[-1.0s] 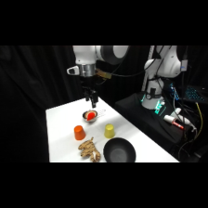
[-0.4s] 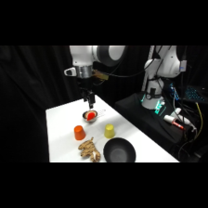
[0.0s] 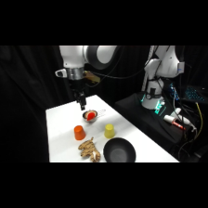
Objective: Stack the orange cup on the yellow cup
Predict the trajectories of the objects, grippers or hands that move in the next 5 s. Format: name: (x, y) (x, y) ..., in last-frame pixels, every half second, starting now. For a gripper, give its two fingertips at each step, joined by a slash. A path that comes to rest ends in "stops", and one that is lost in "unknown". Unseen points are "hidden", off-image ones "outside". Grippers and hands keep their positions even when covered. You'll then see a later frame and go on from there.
orange cup: (80, 133) (80, 133) (80, 133) (80, 133) (80, 133) (80, 134) (81, 132) (83, 125) (88, 121) (99, 121) (105, 122)
gripper: (79, 102)/(83, 109) (70, 107)/(74, 115) (68, 115)/(71, 124) (71, 121)/(75, 130) (76, 126)/(80, 134) (79, 129)/(83, 137) (79, 130)/(83, 137) (80, 122)/(84, 130) (86, 116)/(91, 123) (97, 116)/(103, 123) (104, 117)/(110, 124)

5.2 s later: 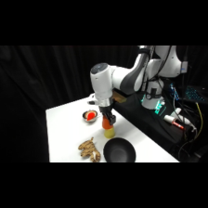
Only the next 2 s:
orange cup: (107, 122) (109, 124) (110, 126) (110, 129) (110, 129)
gripper: (105, 118)/(111, 124) (107, 119)/(114, 126) (107, 118)/(115, 126) (105, 118)/(114, 126) (103, 112)/(112, 120)

